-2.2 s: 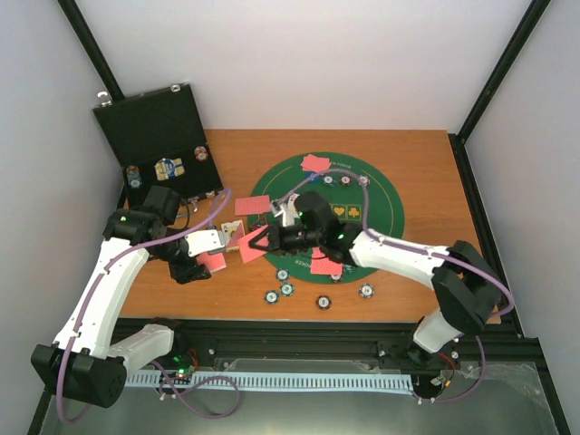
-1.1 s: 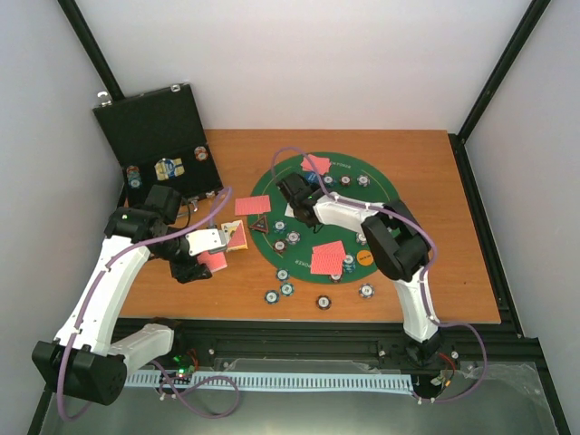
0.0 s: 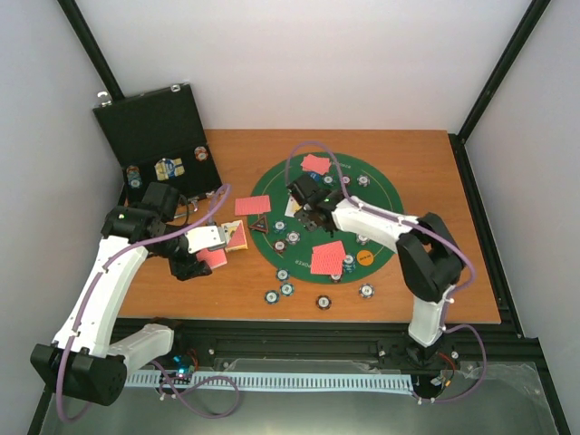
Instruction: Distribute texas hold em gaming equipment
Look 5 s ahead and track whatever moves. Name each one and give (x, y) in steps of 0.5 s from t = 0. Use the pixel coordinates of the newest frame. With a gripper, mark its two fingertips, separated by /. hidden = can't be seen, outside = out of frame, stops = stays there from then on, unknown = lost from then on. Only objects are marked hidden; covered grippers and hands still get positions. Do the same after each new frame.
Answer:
red-backed playing card: (210, 258) (210, 258) (210, 258) (210, 258) (211, 258) (213, 258) (215, 258) (221, 257) (234, 251) (288, 214) (307, 214)
robot's right gripper: (308, 216)/(326, 201) (271, 226)/(294, 227) (237, 256)/(255, 260) (210, 262)/(226, 268) (194, 256)/(209, 264) (195, 258)/(206, 266) (208, 254)/(216, 260) (219, 251)/(225, 255) (230, 250)/(230, 250) (290, 201)/(292, 201) (338, 195)/(338, 195)

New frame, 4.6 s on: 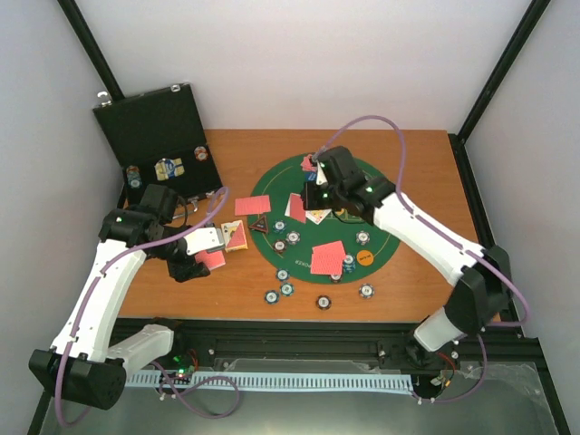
red-backed playing card: (297, 208) (309, 215) stops
robot's right gripper: (301, 196)/(303, 196) (336, 193)/(338, 192) (319, 203)/(338, 200) (311, 213)/(331, 210) (306, 221)/(320, 219) (301, 213)/(322, 208) (301, 216)/(324, 212) (296, 217)/(321, 215) (299, 215)/(321, 217) (303, 217)/(319, 219) (309, 213)/(324, 215)

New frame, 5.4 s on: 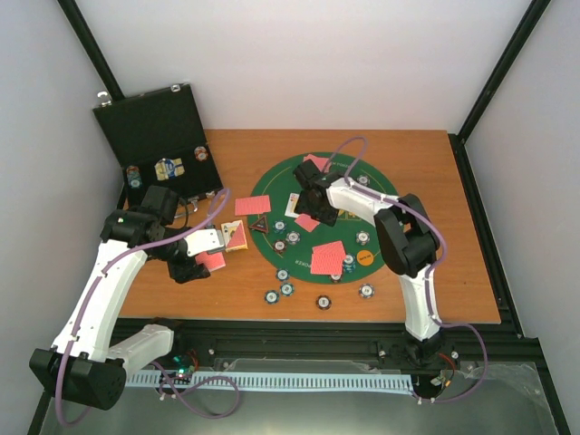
robot's right gripper: (303, 211)/(326, 219) (300, 211)/(321, 222) (303, 214)/(322, 223) (306, 216)/(321, 222) (314, 215)/(331, 222) (287, 205)/(309, 213) (229, 257)/(246, 256) (213, 257)/(228, 259) (203, 264)/(216, 267) (216, 253)/(228, 257) (214, 249)/(227, 255)

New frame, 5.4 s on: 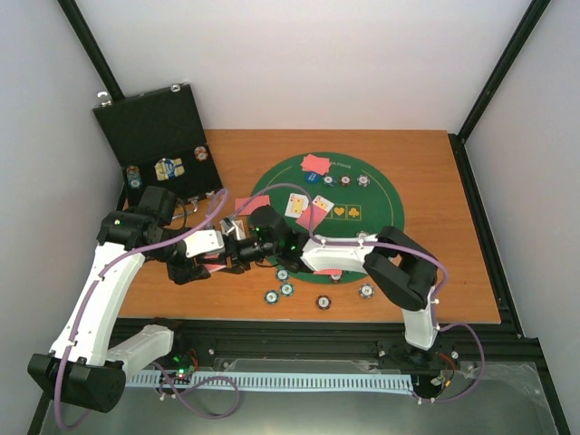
playing card with many pips: (210, 261) (212, 262) (215, 263) (217, 265) (219, 265) (242, 239) (312, 208) hidden hidden hidden hidden
robot's right gripper: (198, 260)/(209, 266) (206, 257)/(215, 263) (215, 254)/(222, 259) (219, 254)/(226, 259) (222, 256)/(224, 257) (247, 239)/(247, 239) (320, 205)/(321, 205) (353, 191)/(353, 191) (338, 207)/(338, 207) (324, 223)/(339, 209) (291, 218)/(314, 216)

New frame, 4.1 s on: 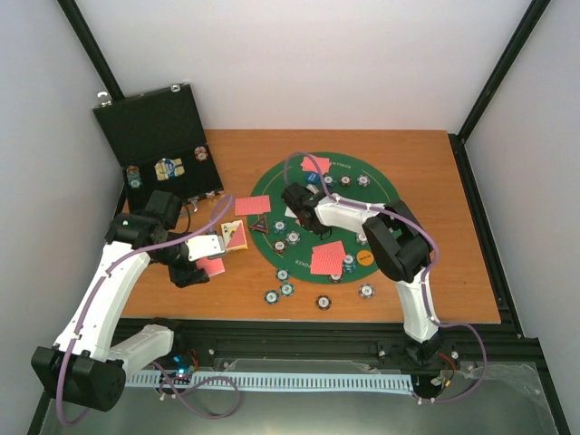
red-backed playing card: (208, 266) (209, 265) (210, 264) (210, 264) (210, 263) (210, 263) (213, 261) (226, 252) (240, 240) (274, 223) (348, 205)
robot's right gripper: (336, 212)/(337, 211) (321, 219)/(338, 206) (272, 234)/(291, 234) (237, 256)/(253, 258) (215, 261)/(229, 265) (200, 264)/(212, 270) (211, 261)/(219, 266) (221, 257)/(229, 262) (229, 257)/(229, 258) (291, 210)/(291, 210) (350, 210)/(350, 210)

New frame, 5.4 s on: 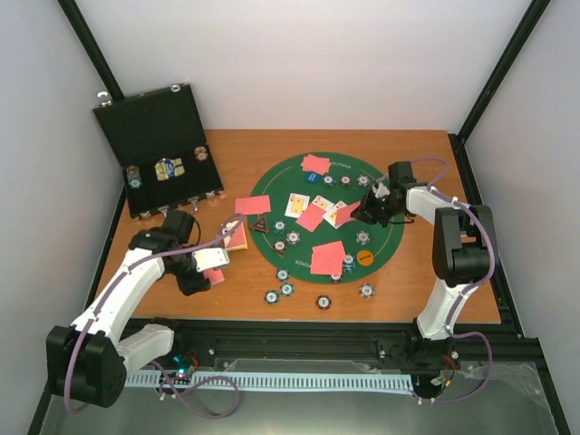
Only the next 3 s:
robot's left gripper: (201, 266)/(208, 287) (193, 265)/(202, 284) (195, 262)/(205, 280) (191, 257)/(206, 284) (187, 206)/(213, 227) (192, 210)/(222, 220) (182, 201)/(214, 206)
robot's right gripper: (351, 215)/(352, 216) (356, 207)/(380, 221) (373, 202)/(403, 215) (377, 199)/(407, 212) (403, 202)/(436, 214) (414, 204)/(447, 216) (410, 201)/(442, 211)

